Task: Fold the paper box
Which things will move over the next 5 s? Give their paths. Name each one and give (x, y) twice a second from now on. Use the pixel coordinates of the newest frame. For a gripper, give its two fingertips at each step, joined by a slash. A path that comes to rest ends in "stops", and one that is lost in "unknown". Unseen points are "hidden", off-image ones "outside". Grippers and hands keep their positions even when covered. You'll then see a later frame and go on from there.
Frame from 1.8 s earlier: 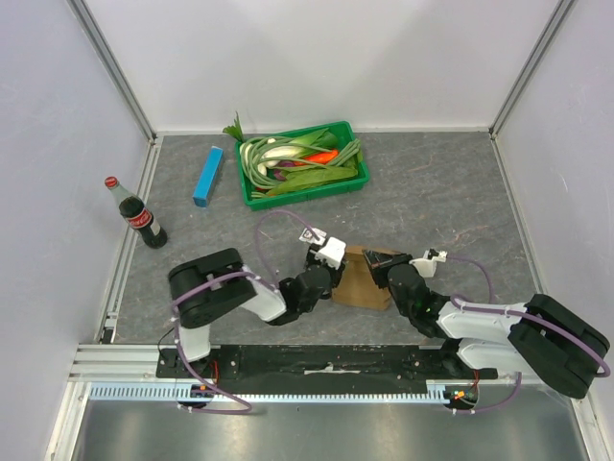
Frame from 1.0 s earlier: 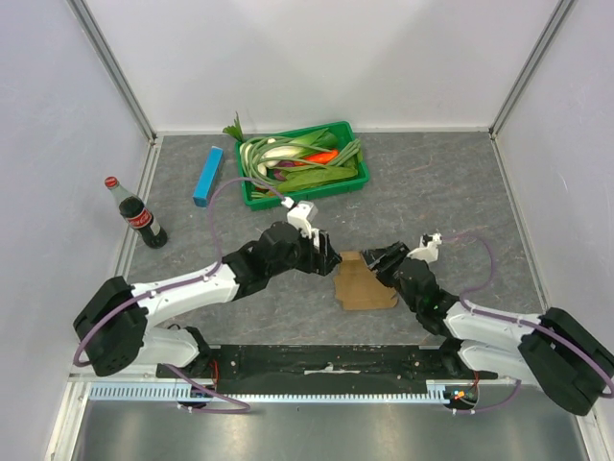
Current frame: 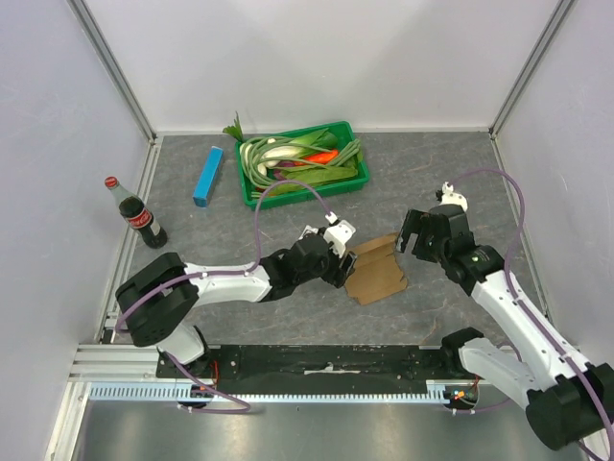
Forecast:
brown cardboard box: (374, 269) (374, 269) (373, 271) (372, 271) (374, 272) (368, 272) (359, 273) stops
robot's left gripper: (336, 253)/(352, 267) (343, 240)/(361, 253) (344, 238)/(361, 250) (321, 252)/(337, 260) (332, 258)/(348, 266) (336, 252)/(340, 254) (327, 251)/(331, 253) (325, 251)/(328, 252) (325, 250)/(328, 251) (327, 253)/(330, 254) (327, 255)/(330, 256)
robot's right gripper: (398, 240)/(429, 247) (398, 240)/(416, 242) (380, 244)/(391, 244) (381, 234)/(395, 232) (378, 240)/(391, 239) (369, 239)/(379, 239) (367, 245)/(369, 246) (366, 245)/(374, 250) (389, 270)/(389, 270) (393, 262)/(393, 262) (388, 261)/(388, 261)

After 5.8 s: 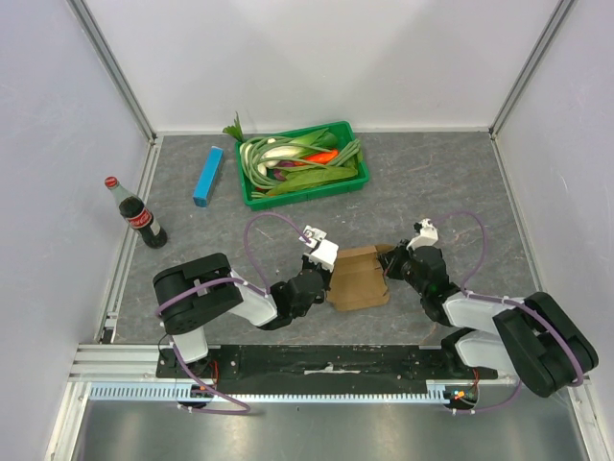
robot's right gripper: (378, 255)/(378, 255) (381, 257)/(381, 257) (390, 261)/(390, 261) (380, 258)/(380, 258) (372, 259)/(372, 259) (380, 256)/(380, 256) (378, 276)/(378, 276) (384, 254)/(389, 254) (392, 242)/(401, 236) (381, 244)/(387, 238) (377, 245)/(379, 242)

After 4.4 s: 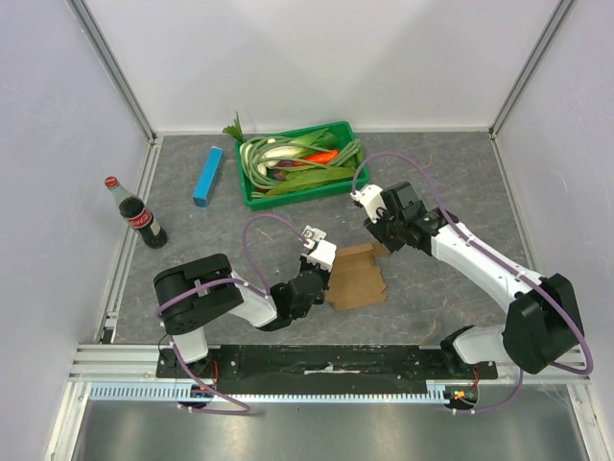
brown cardboard box: (357, 277) (357, 276) (357, 276) (352, 269) (341, 242) (338, 235) (337, 235) (337, 236) (343, 244) (349, 251) (355, 254)
robot's left gripper: (326, 255)/(329, 256) (327, 255)/(330, 256) (326, 255)/(329, 256) (321, 254)/(335, 260) (325, 261)/(327, 262) (343, 258)/(343, 258) (352, 265)/(352, 265) (347, 269)/(347, 269) (345, 255)/(345, 255) (366, 264)/(366, 264) (371, 265)/(371, 265)
robot's right gripper: (382, 243)/(388, 237) (377, 245)/(381, 241) (374, 246)/(374, 246) (376, 247)/(376, 247) (374, 242)/(374, 242) (372, 242)/(372, 242) (371, 245)/(371, 245) (368, 247)/(374, 246) (374, 251)/(374, 251) (386, 251)/(386, 251) (390, 259)/(394, 259)

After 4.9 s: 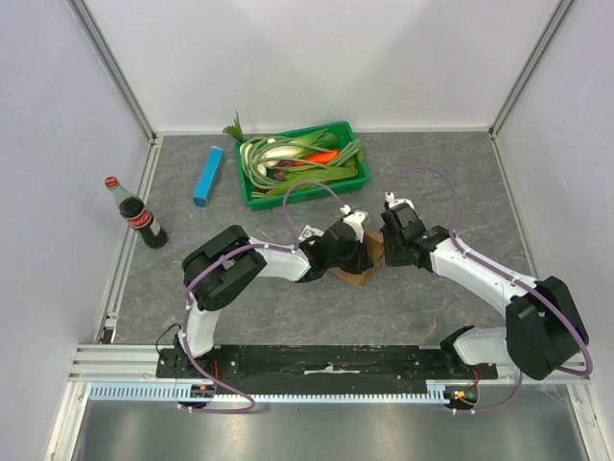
brown cardboard box: (355, 254) (356, 254) (357, 256) (357, 257) (357, 256) (356, 256) (354, 256) (343, 260) stops
robot's left gripper: (371, 265)/(371, 265) (369, 265)/(370, 265) (370, 272)/(370, 272) (372, 269)/(372, 269) (373, 268)/(373, 268) (374, 267)/(374, 267) (374, 267)/(374, 267) (352, 273)/(359, 276) (317, 237)/(325, 239) (346, 279)/(346, 279) (356, 276)/(356, 276)
robot's right gripper: (389, 259)/(394, 258) (391, 258)/(393, 258) (387, 261)/(391, 260) (384, 260)/(385, 260) (383, 259)/(384, 259) (384, 256)/(384, 256) (375, 260)/(380, 261) (370, 257)/(380, 258) (366, 258)/(377, 257) stops

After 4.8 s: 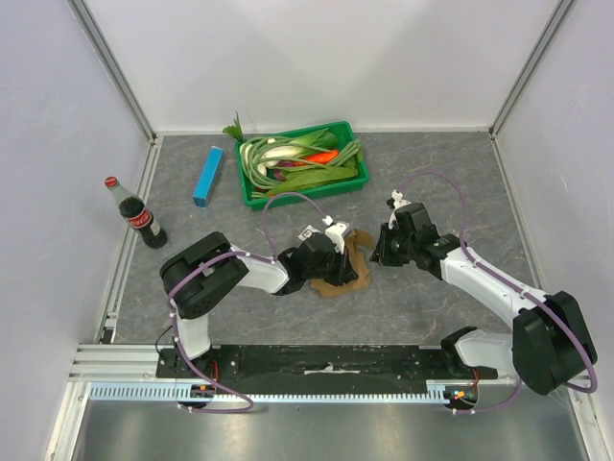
brown cardboard box: (342, 264) (340, 262) (337, 262) (342, 260) (345, 260) (344, 257) (338, 254) (337, 242) (344, 235) stops
robot's left gripper: (356, 276)/(356, 276) (352, 277)/(354, 278) (346, 269)/(346, 269) (351, 267)/(351, 267) (353, 269)/(356, 270) (357, 264)/(368, 272) (359, 255)/(370, 264) (367, 258)/(367, 259) stops
robot's right gripper: (372, 258)/(372, 258) (369, 239)/(379, 237) (369, 242)/(373, 240) (370, 243)/(370, 243) (374, 248)/(374, 248) (376, 249)/(376, 249) (375, 251)/(375, 251) (372, 250)/(373, 250) (371, 242)/(390, 243) (363, 239)/(381, 233) (367, 242)/(377, 236)

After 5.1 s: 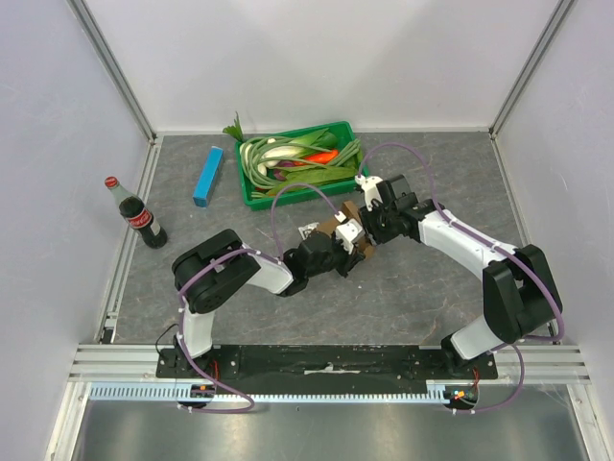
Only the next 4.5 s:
brown cardboard box: (344, 232) (346, 224) (348, 219) (346, 217) (346, 218) (345, 222) (337, 241) (329, 261) (324, 274) (325, 276)
robot's left gripper: (364, 255)/(364, 255) (361, 246)/(361, 246) (354, 243)/(361, 249) (316, 246)/(324, 250) (300, 260)/(309, 263) (299, 255)/(309, 259) (301, 250)/(316, 256) (302, 258)/(316, 263) (293, 255)/(304, 258) (285, 257)/(306, 261)
robot's right gripper: (367, 240)/(375, 235) (362, 235)/(377, 228) (372, 235)/(397, 238) (361, 242)/(383, 253) (365, 231)/(377, 238) (380, 237)/(380, 237) (388, 249)/(388, 249) (365, 260)/(365, 260) stops

